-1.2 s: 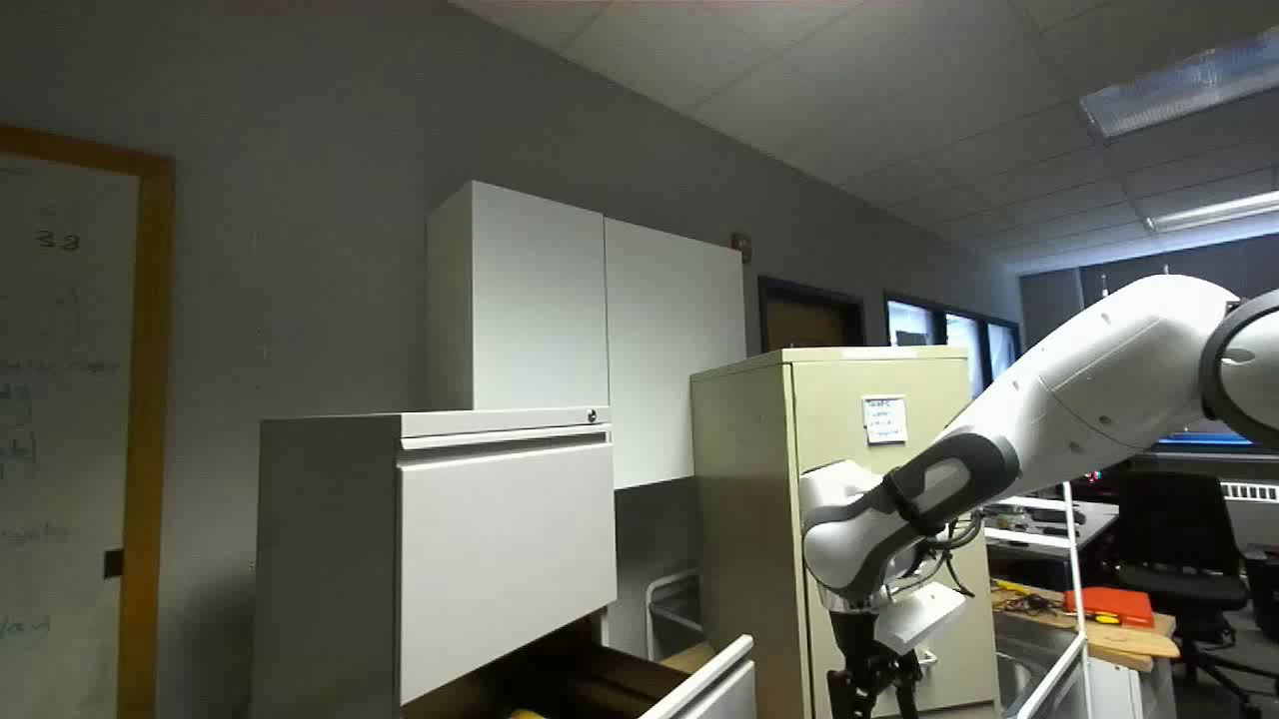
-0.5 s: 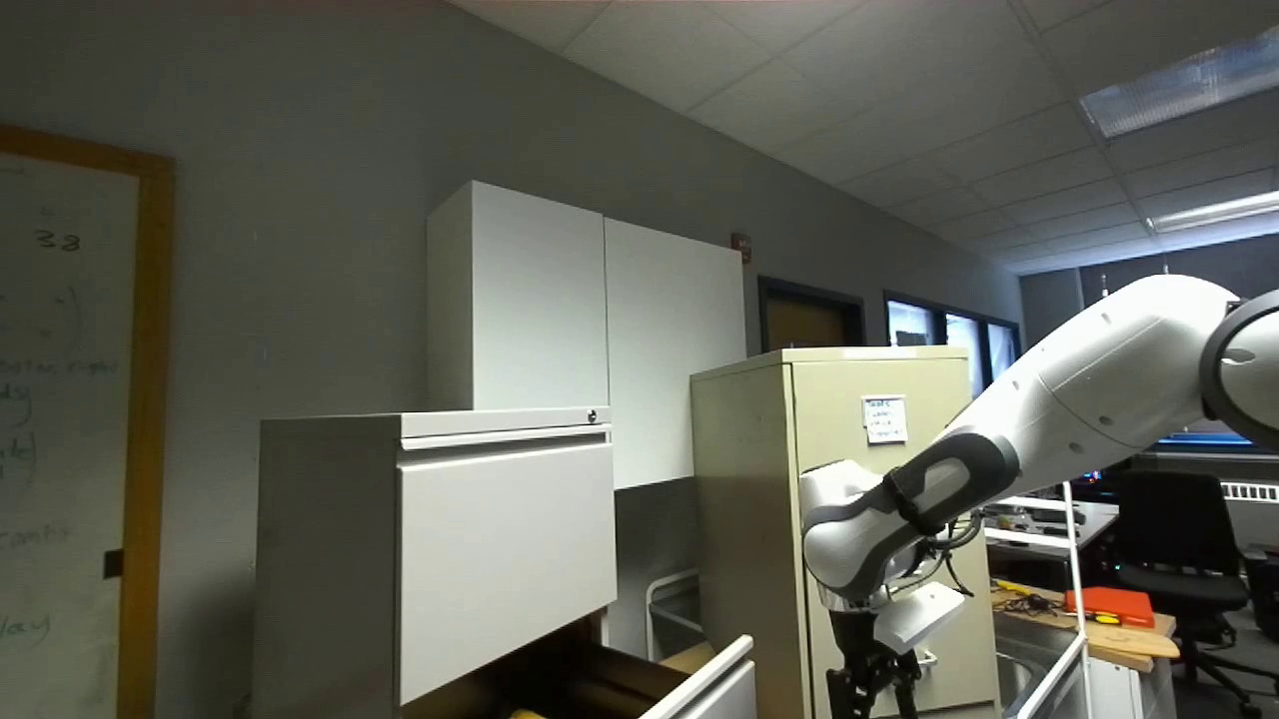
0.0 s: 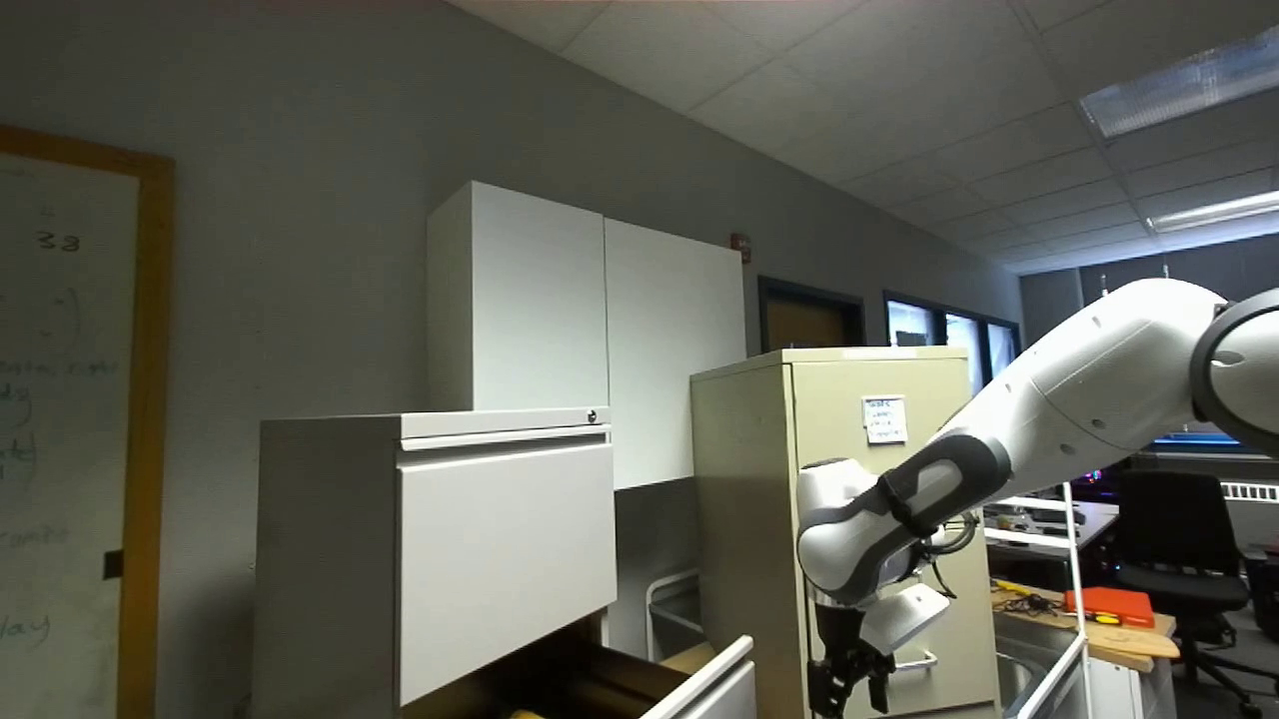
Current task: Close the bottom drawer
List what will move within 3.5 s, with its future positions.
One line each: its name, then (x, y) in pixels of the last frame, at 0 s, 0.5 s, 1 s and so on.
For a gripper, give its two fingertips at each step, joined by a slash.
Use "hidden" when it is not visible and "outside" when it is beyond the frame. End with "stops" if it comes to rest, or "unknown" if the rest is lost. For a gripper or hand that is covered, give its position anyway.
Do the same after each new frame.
light gray cabinet drawer: (610, 685) (610, 685) (607, 685) (600, 685) (587, 684) (567, 682) (554, 681) (545, 681)
gripper: (881, 709)/outside (810, 707)/(792, 716) (748, 698)/(748, 698) (729, 690)/(728, 691) (706, 680)/(706, 681) (655, 643)/(655, 644) (628, 626)/(628, 627) (614, 616)/(613, 616)

